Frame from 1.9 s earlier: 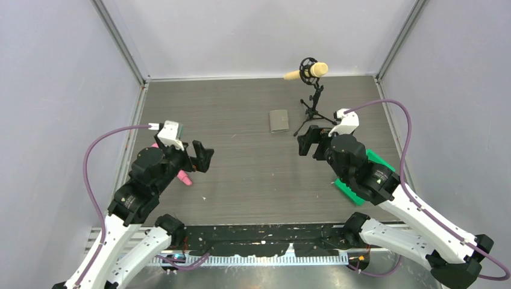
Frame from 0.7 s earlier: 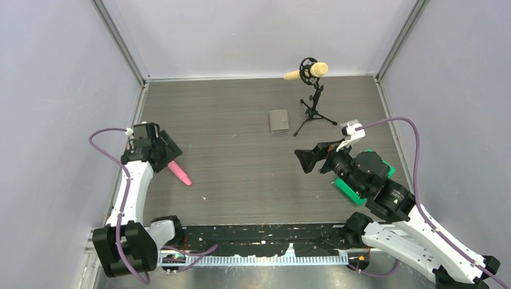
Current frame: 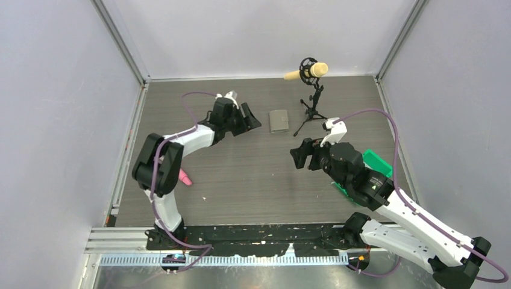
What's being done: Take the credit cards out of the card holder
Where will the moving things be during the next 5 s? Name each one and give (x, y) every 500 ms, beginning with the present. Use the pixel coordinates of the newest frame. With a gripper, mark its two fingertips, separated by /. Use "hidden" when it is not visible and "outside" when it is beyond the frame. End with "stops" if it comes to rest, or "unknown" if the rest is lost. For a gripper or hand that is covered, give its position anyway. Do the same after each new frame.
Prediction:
grey card holder: (279, 121) (279, 121) (279, 121) (278, 122) (279, 135) (286, 156) hidden hidden hidden hidden (264, 186)
robot's left gripper: (249, 128)/(260, 123) (231, 126)/(245, 122) (208, 145)/(225, 143) (205, 153)/(223, 151) (209, 167)/(226, 164) (209, 168)/(227, 165) (206, 173)/(223, 168) (214, 178)/(229, 174) (230, 185)/(243, 183) (238, 186)/(251, 184) (243, 183)/(255, 181)
robot's right gripper: (291, 150)/(310, 147) (285, 134)/(298, 135) (280, 126)/(291, 128) (283, 126)/(286, 126) (286, 136)/(286, 136) (289, 161)/(289, 161) (269, 190)/(269, 189) (266, 185)/(270, 182) (274, 184)/(284, 181) (270, 186)/(280, 184) (271, 185)/(271, 185)

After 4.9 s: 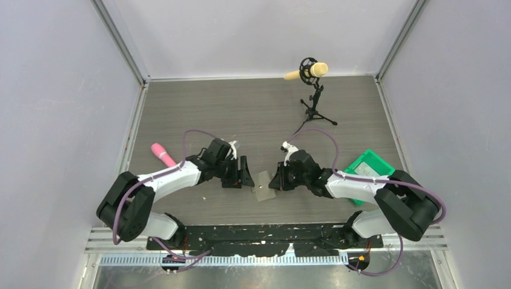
grey card holder: (263, 186) (264, 187) (265, 187) (266, 187) (269, 187) (274, 188) stops
robot's left gripper: (241, 186)/(254, 184) (247, 179)/(260, 177) (254, 186)/(265, 185) (261, 186)/(263, 186) (257, 188)/(258, 188) (253, 191)/(254, 191) (253, 192)/(254, 192) (253, 192)/(254, 192) (251, 193)/(252, 193) (246, 193)/(247, 193) (246, 193)/(247, 193)
robot's right gripper: (271, 185)/(271, 185) (271, 184)/(271, 184) (270, 186)/(271, 186) (272, 187)/(273, 187) (275, 186)/(275, 186) (273, 183)/(287, 181) (263, 191)/(284, 184) (269, 190)/(288, 184) (276, 183)/(292, 179) (291, 186)/(302, 184) (288, 181)/(300, 179)

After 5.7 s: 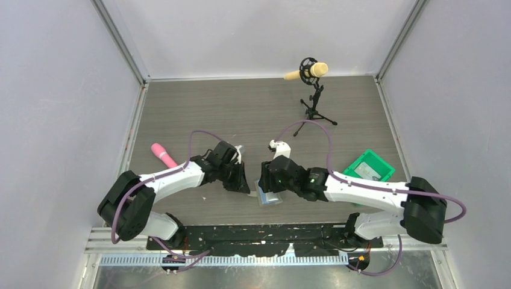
robot's right gripper: (260, 183)/(270, 181) (259, 188)/(273, 186) (264, 188)/(278, 185) (275, 184)/(287, 182) (289, 183)/(299, 182) (283, 178)/(292, 177) (259, 189)/(276, 185) (260, 191)/(276, 187) (262, 189)/(277, 185) (263, 188)/(278, 185) (269, 187)/(283, 184)

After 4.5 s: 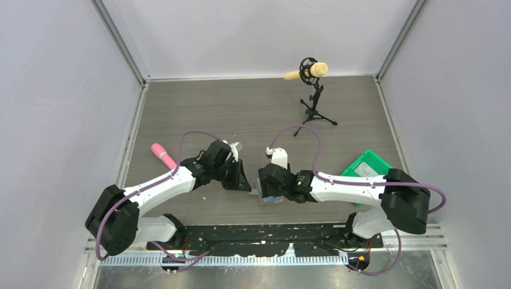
robot's right gripper: (263, 188)/(278, 185) (269, 187)/(283, 184) (261, 190)/(278, 186) (261, 191)/(277, 187) (267, 187)/(283, 183) (280, 186)/(295, 183) (287, 184)/(300, 181) (261, 177)/(271, 175) (257, 187)/(269, 184) (260, 189)/(271, 186) (263, 187)/(274, 184)

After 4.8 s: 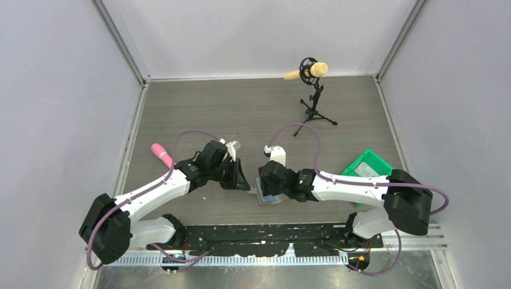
robot's left gripper: (248, 188)/(249, 187) (247, 189)/(248, 189) (244, 190)/(245, 189) (239, 191)/(243, 191) (241, 184)/(250, 183) (259, 181)/(262, 180) (267, 184)/(269, 183) (273, 180)/(275, 179) (261, 177)/(263, 177) (253, 194)/(255, 193) (252, 195)/(254, 195)
robot's right gripper: (262, 187)/(273, 184) (267, 188)/(278, 185) (281, 189)/(292, 187) (283, 189)/(291, 188) (282, 190)/(290, 189) (283, 189)/(292, 188) (275, 180)/(282, 179) (264, 188)/(268, 187) (272, 194)/(276, 193) (269, 190)/(273, 189) (273, 185)/(276, 185)

